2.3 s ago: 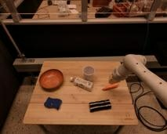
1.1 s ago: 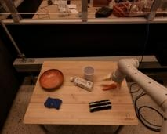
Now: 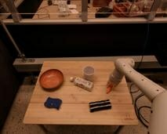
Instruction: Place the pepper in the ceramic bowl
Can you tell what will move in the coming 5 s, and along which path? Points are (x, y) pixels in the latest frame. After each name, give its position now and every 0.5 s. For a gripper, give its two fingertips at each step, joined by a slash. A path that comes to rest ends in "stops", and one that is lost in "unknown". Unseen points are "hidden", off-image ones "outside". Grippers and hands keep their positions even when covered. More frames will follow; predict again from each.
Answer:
orange pepper: (110, 88) (110, 88) (110, 88) (110, 88) (109, 87) (107, 84) (103, 82) (98, 80) (92, 79) (85, 77) (78, 76)
white paper cup: (89, 73) (89, 73) (89, 73) (89, 73) (89, 73) (89, 73) (89, 73) (89, 73) (88, 73) (86, 73) (84, 72)
robot's right gripper: (111, 88)/(110, 88) (111, 88)/(110, 88) (111, 88)/(110, 88) (111, 88)/(110, 88) (111, 87)/(110, 87) (109, 84)/(109, 83) (105, 82)/(104, 81) (99, 79)/(98, 79) (93, 78)/(92, 77) (87, 76)/(86, 76) (78, 75)/(77, 75)

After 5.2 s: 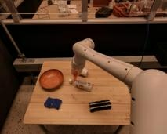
orange pepper: (75, 76) (70, 75) (65, 75) (61, 75) (59, 76) (58, 77) (57, 78) (57, 78) stops
white paper cup: (83, 72) hidden hidden (92, 59) (96, 58) (102, 57) (108, 58) (112, 58) (117, 59) stops
robot's right gripper: (76, 74)/(75, 74) (68, 74)/(67, 74) (63, 75)/(62, 75) (61, 75)/(60, 75) (59, 76)/(58, 76) (58, 77)/(57, 77) (57, 78)/(56, 78) (57, 78)/(56, 78) (57, 79)/(55, 79) (57, 79)/(54, 79) (58, 79)/(53, 79)

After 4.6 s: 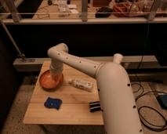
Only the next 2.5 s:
white paper cup: (118, 59) (117, 59) (115, 58) (112, 58) (108, 57) (102, 57)
robot's right gripper: (57, 79)/(54, 79) (58, 79)/(53, 79) (58, 79)/(52, 79) (59, 79)/(51, 80) (59, 79)/(51, 80) (60, 79)/(50, 80)

